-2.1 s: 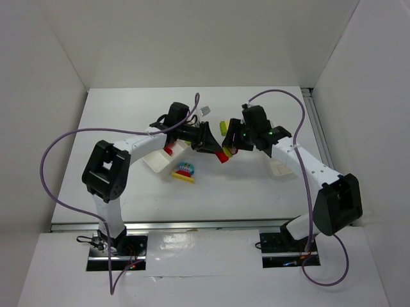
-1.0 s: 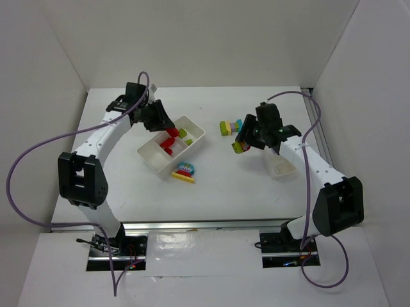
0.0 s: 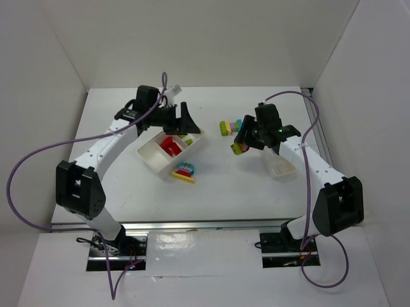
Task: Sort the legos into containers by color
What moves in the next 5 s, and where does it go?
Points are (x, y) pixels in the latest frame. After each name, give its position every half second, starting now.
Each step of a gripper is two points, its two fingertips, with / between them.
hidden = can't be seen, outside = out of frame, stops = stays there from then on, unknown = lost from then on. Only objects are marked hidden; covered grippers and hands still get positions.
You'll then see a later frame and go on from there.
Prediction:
lime green brick: (236, 149) (231, 150) (229, 149) (225, 148) (214, 147) (196, 125) (193, 128) (193, 133) (192, 139) (192, 139) hidden
red flower-print brick: (243, 147) (237, 147) (235, 146) (237, 143) (244, 139) (245, 139) (224, 140) (197, 141) (170, 142) stops
robot's left gripper: (188, 133)/(200, 132) (217, 152)/(228, 149) (222, 152)/(232, 150) (227, 149)/(231, 148) (214, 147)/(218, 146) (192, 126)/(197, 124) (182, 130)/(198, 126) (128, 113)/(147, 104) (121, 129)/(139, 118) (143, 129)/(160, 124) (186, 166)/(202, 170)
robot's right gripper: (236, 140)/(247, 144) (230, 141)/(242, 145) (227, 139)/(238, 143) (226, 138)/(237, 142) (239, 132)/(250, 137) (240, 132)/(251, 137) (234, 134)/(246, 138) (176, 135)/(188, 133) (163, 134)/(178, 130) (206, 131)/(206, 131) (237, 133)/(247, 135)

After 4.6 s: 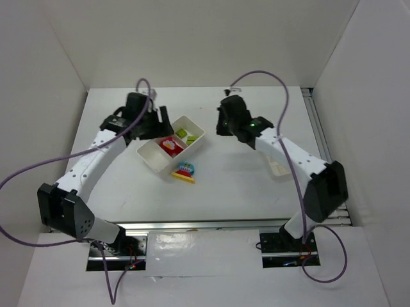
red flower-print brick: (169, 145) (169, 143) (168, 141) (166, 140) (164, 137) (163, 135) (164, 137) stops
teal oval printed brick: (186, 168) hidden hidden (186, 168) (187, 168) (191, 164) (202, 145) (207, 136) stops
red sloped brick: (184, 173) (184, 173) (184, 173) (183, 174) (187, 174) (190, 170) (201, 150) (206, 141) (205, 142) (205, 141) (210, 144)
long yellow plate: (183, 178) (183, 178) (183, 178) (183, 178) (187, 179) (189, 175) (201, 155) (207, 146) (206, 147) (206, 146) (211, 150)
robot's left gripper: (156, 135)/(172, 132) (186, 167)/(202, 172) (184, 176)/(200, 176) (174, 171)/(193, 170) (179, 168)/(196, 171) (183, 170)/(197, 172) (201, 144)/(215, 145) (202, 140)/(217, 139) (202, 141)/(217, 138) (202, 138)/(216, 135) (205, 139)/(219, 136)
robot's right gripper: (217, 128)/(218, 128) (236, 133)/(248, 135) (231, 138)/(244, 140) (231, 138)/(243, 140) (230, 141)/(243, 142) (230, 141)/(242, 143) (233, 146)/(244, 148) (216, 146)/(230, 147) (208, 143)/(221, 146) (208, 143)/(215, 146) (213, 145)/(220, 147)

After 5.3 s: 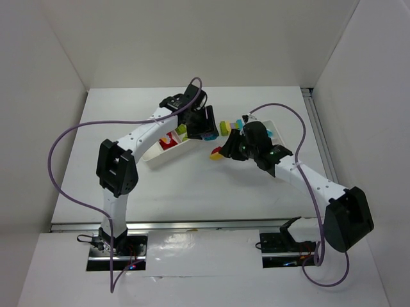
teal oval printed brick: (209, 136) (204, 150) (208, 168) stops
red sloped brick: (217, 151) (231, 151) (240, 144) (230, 150) (225, 153) (224, 153) (222, 150) (218, 145) (215, 142) stops
long yellow plate: (218, 156) (231, 156) (242, 148) (231, 155) (225, 158) (224, 159) (225, 158) (228, 157) (247, 154) (284, 152) (282, 160)
robot's left gripper: (203, 138)/(217, 135) (195, 156)/(210, 154) (199, 151)/(217, 154) (204, 140)/(213, 139) (219, 148)/(221, 147) (223, 154)/(224, 152) (225, 155)/(225, 154) (222, 153)/(223, 152) (213, 145)/(216, 143) stops
robot's right gripper: (220, 151)/(226, 153) (236, 150)/(243, 151) (246, 143)/(253, 144) (235, 149)/(239, 149) (231, 152)/(233, 152) (231, 152)/(233, 152) (231, 150)/(232, 150) (232, 151)/(234, 152) (247, 149)/(252, 151) (288, 149)/(295, 154) (283, 156)/(290, 161)

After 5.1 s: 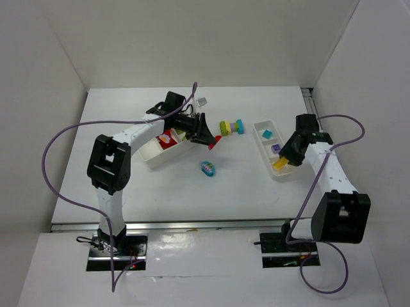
teal oval printed brick: (208, 168) (208, 168) (208, 168) (208, 168) (208, 168) (208, 168) (208, 168) (208, 168) (214, 163) (240, 140) (268, 131)
red sloped brick: (215, 142) (216, 139) (213, 137) (194, 132) (164, 124) (168, 132) stops
robot's left gripper: (211, 144)/(215, 143) (213, 142)/(217, 141) (220, 146)/(224, 146) (186, 131)/(192, 130) (161, 129)/(167, 126) (156, 129)/(171, 124) (167, 126)/(180, 123) (153, 118)/(172, 113) (155, 119)/(173, 114) (157, 120)/(175, 115) (160, 119)/(178, 115)
robot's right gripper: (282, 158)/(289, 162) (287, 144)/(303, 156) (248, 138)/(262, 144) (243, 135)/(258, 141) (247, 134)/(262, 140) (248, 134)/(263, 140) (239, 135)/(256, 139) (204, 174)/(221, 166) (206, 171)/(215, 166) (249, 129)/(259, 131) (267, 127)/(276, 130)

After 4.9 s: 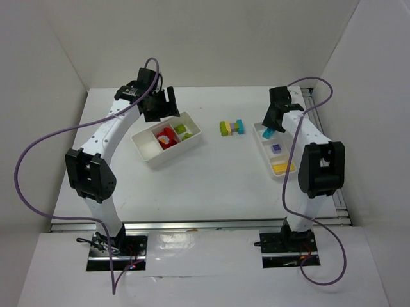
robot's left gripper: (160, 119)/(178, 115) (161, 118)/(178, 114) (162, 118)/(179, 114) (164, 120)/(182, 116) (164, 120)/(182, 117) (165, 120)/(182, 117) (170, 121)/(188, 118) (196, 131)/(210, 128) (210, 136)/(221, 132) (215, 137)/(224, 132) (220, 133)/(223, 132)
robot's right gripper: (268, 126)/(278, 129) (261, 126)/(277, 130) (274, 128)/(274, 128) (232, 119)/(238, 119) (236, 135)/(247, 134) (236, 135)/(245, 134) (239, 136)/(243, 136) (241, 129)/(246, 129) (240, 135)/(246, 135) stops

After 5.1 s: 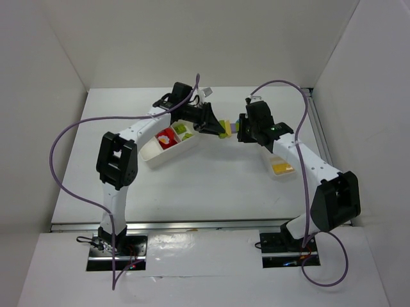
long lime green brick: (222, 129) (209, 132) (187, 120) (181, 130) stops
yellow curved brick: (227, 129) (232, 130) (235, 129) (235, 129) (233, 129) (233, 129) (233, 128) (234, 127) (230, 135) (222, 150) (221, 149)
lavender square brick: (233, 128) (238, 129) (240, 129) (241, 129) (238, 129) (238, 129) (239, 127) (240, 126) (231, 137) (210, 158) (209, 158)
small lime square brick: (237, 127) (243, 128) (246, 127) (246, 127) (243, 128) (243, 128) (243, 127) (244, 125) (233, 136) (206, 156) (204, 158)
long teal brick: (241, 127) (247, 128) (249, 127) (249, 127) (247, 127) (247, 127) (247, 126) (248, 124) (250, 125) stops
robot's left gripper: (220, 134)/(222, 132) (206, 136)/(208, 135) (184, 120)/(188, 119) (176, 124)/(192, 119) (212, 128)/(223, 124) (222, 133)/(232, 129) (226, 134)/(234, 131) (233, 129)/(233, 129) (223, 147)/(225, 147) (218, 154)/(221, 153) (218, 150)/(220, 150)
robot's right gripper: (239, 136)/(244, 136) (245, 138)/(250, 138) (247, 137)/(253, 137) (247, 136)/(253, 137) (244, 137)/(250, 137) (243, 137)/(249, 137) (243, 136)/(249, 137) (245, 134)/(250, 134) (250, 134)/(255, 135) (249, 134)/(255, 135) (247, 137)/(253, 137)

